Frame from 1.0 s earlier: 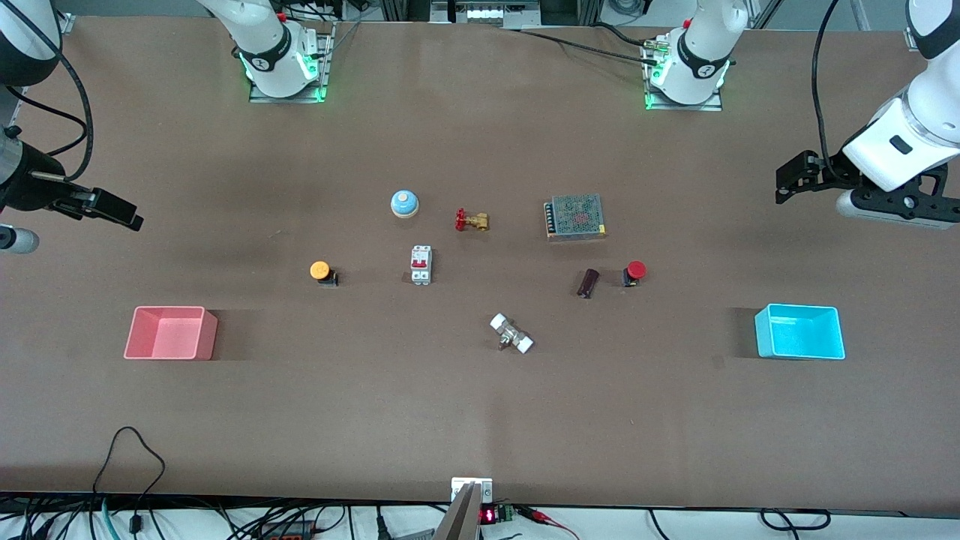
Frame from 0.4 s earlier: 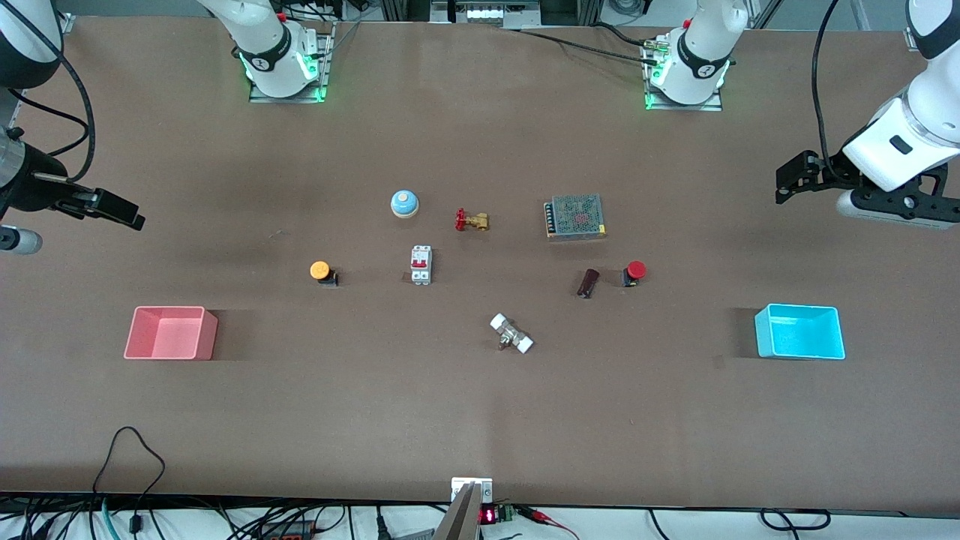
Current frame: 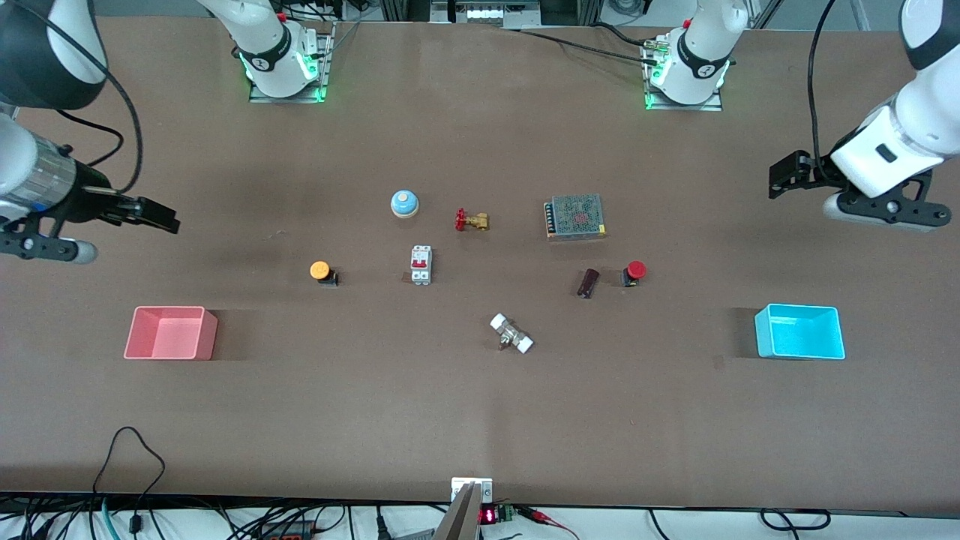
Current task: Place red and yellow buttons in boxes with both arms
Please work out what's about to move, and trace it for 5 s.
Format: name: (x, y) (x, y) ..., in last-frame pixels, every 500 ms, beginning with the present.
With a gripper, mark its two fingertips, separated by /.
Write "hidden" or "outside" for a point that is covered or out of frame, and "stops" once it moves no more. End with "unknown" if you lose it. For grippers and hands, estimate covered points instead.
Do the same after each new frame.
yellow push button: (324, 273) (324, 273) (324, 273) (324, 273) (324, 273) (324, 273) (323, 274) (290, 280) (209, 293) (128, 304) (146, 323)
robot's left gripper: (771, 194)/(829, 203) (724, 211)/(776, 218) (688, 244)/(738, 248) (636, 269)/(680, 272) (624, 275)/(666, 277) (613, 276)/(651, 277) (618, 276)/(640, 277) (623, 279)/(637, 279) (670, 284)/(686, 284) (754, 309)/(771, 312) (794, 323)/(811, 324)
robot's right gripper: (124, 221)/(176, 228) (180, 250)/(228, 254) (243, 268)/(286, 271) (274, 264)/(315, 265) (296, 266)/(335, 265) (302, 269)/(341, 267) (312, 270)/(334, 269) (305, 276)/(322, 276) (207, 288)/(227, 288) (123, 299)/(143, 297) (142, 320)/(161, 318)

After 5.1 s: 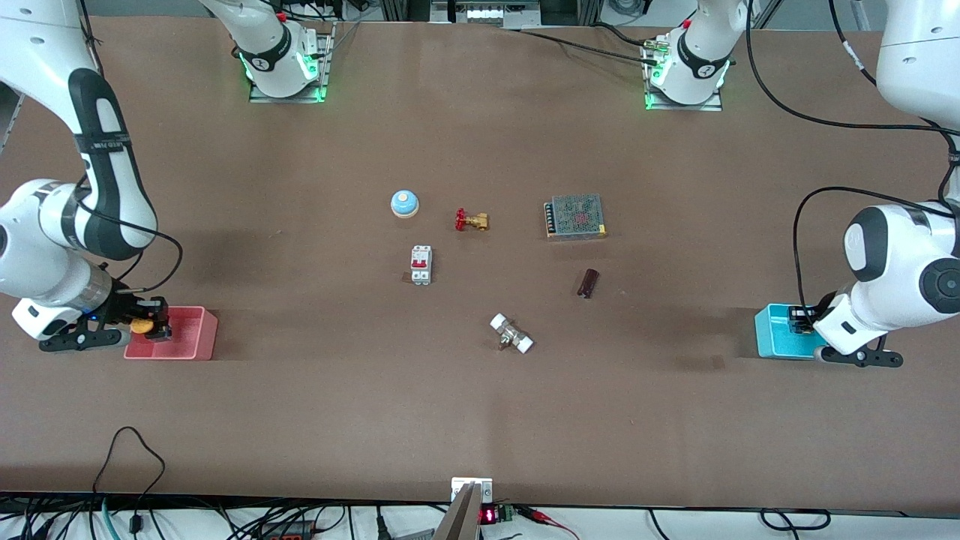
yellow push button: (150, 327) (163, 329) (170, 330) stops
robot's left gripper: (794, 323)/(810, 324) (793, 325)/(809, 325) (787, 333)/(803, 333) (787, 331)/(803, 332) (779, 332)/(820, 334) (798, 319)/(843, 323) (796, 278)/(848, 288) (797, 231)/(861, 238) (795, 187)/(857, 192) stops
robot's right gripper: (146, 323)/(165, 322) (161, 325)/(178, 325) (169, 324)/(186, 323) (169, 325)/(186, 325) (160, 326)/(191, 324) (133, 313)/(175, 310) (95, 254)/(146, 253) (82, 204)/(140, 206) stops

